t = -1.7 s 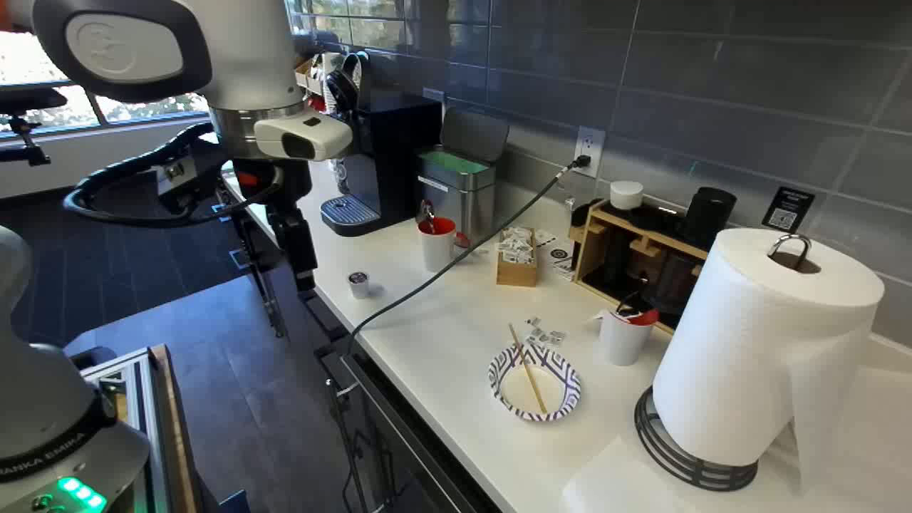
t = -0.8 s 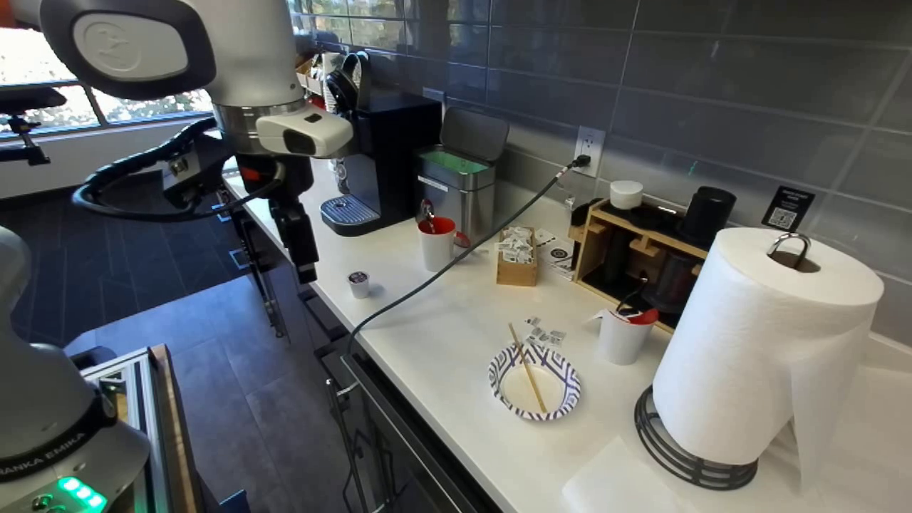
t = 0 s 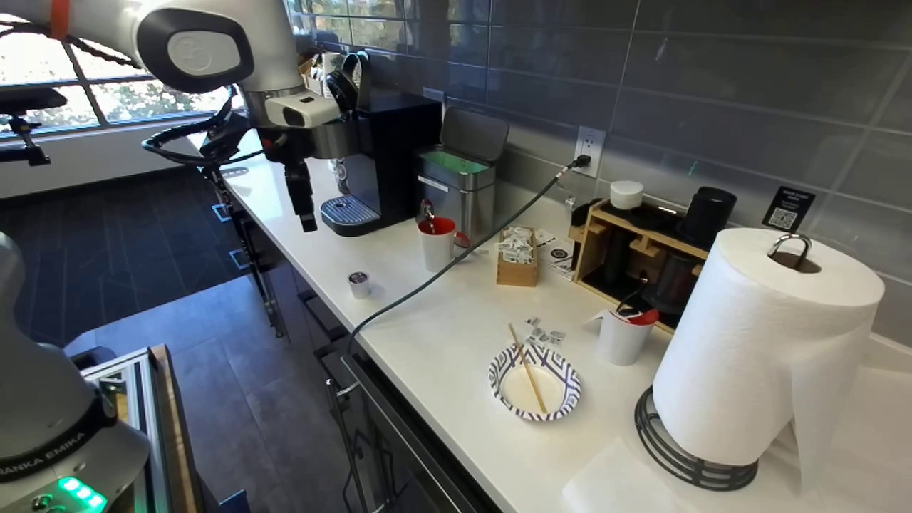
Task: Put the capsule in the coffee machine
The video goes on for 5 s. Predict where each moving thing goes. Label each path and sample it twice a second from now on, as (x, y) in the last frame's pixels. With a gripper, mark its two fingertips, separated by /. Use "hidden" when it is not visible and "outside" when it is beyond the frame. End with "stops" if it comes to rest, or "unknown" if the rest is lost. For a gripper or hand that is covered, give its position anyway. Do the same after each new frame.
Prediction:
gripper: (312, 231)/(309, 209) (314, 230)/(310, 209) (338, 236)/(330, 217) (340, 268)/(327, 249) (348, 266)/(333, 249) (365, 282)/(350, 262) (365, 291)/(352, 271) stops

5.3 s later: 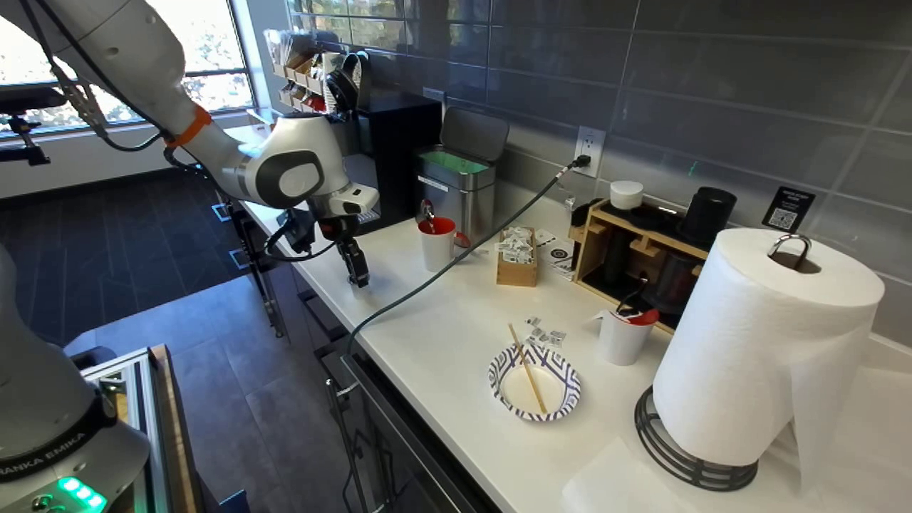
white coffee capsule: (359, 285) (360, 286) (362, 288) (362, 288) (362, 288) (362, 288) (362, 288) (362, 288) (356, 261) (344, 211) (332, 161)
gripper: (364, 284)/(355, 272) (364, 284)/(355, 273) (361, 271)/(359, 269) (361, 264)/(354, 257) (366, 280)/(353, 263) (365, 288)/(352, 271) (366, 290)/(354, 274) (370, 292)/(360, 277) (371, 290)/(364, 279) (362, 264)/(353, 255) (344, 176)/(330, 175)

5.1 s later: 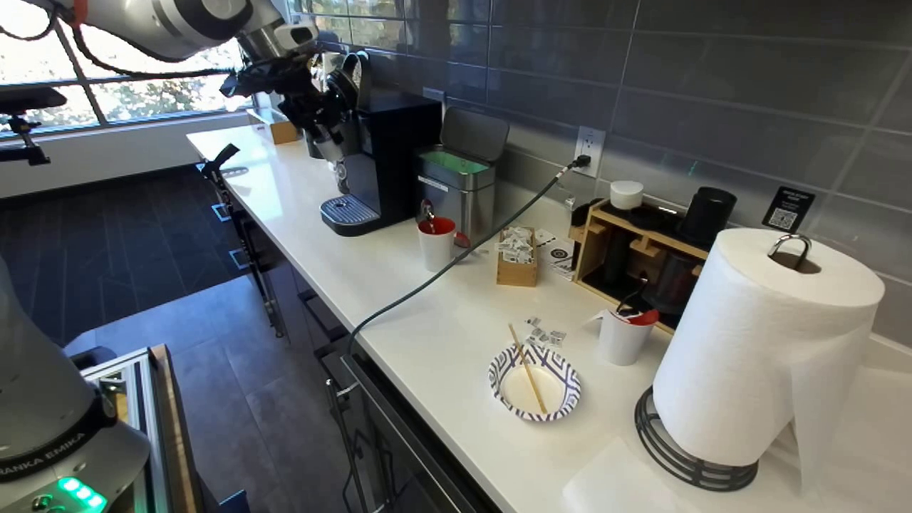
white coffee capsule: (329, 148) (323, 124) (314, 97) (303, 89) (302, 92) (306, 96) (310, 99) (311, 104) (318, 105) (322, 108) (322, 111)
gripper: (341, 145)/(325, 147) (335, 113)/(316, 116) (330, 93)/(312, 98) (307, 74)/(288, 79) (318, 87)/(300, 91) (323, 97)/(306, 99) (323, 92)/(307, 93) (321, 100)/(308, 101) (329, 98)/(317, 98) (332, 102)/(321, 102) (333, 105)/(322, 105)

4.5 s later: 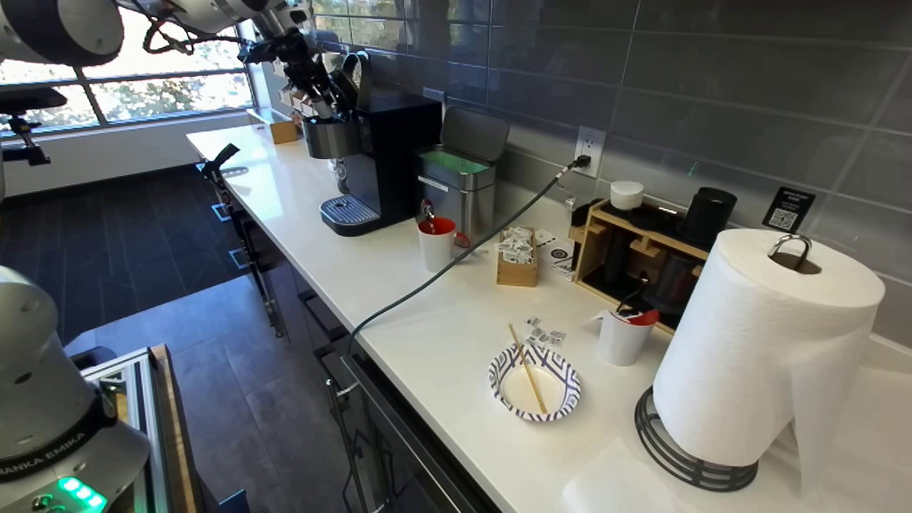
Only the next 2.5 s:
gripper: (332, 102)/(321, 102) (333, 105)/(322, 105) (332, 107)/(321, 107) (334, 105)/(315, 105) (319, 95)/(297, 91) (290, 101)/(267, 94)

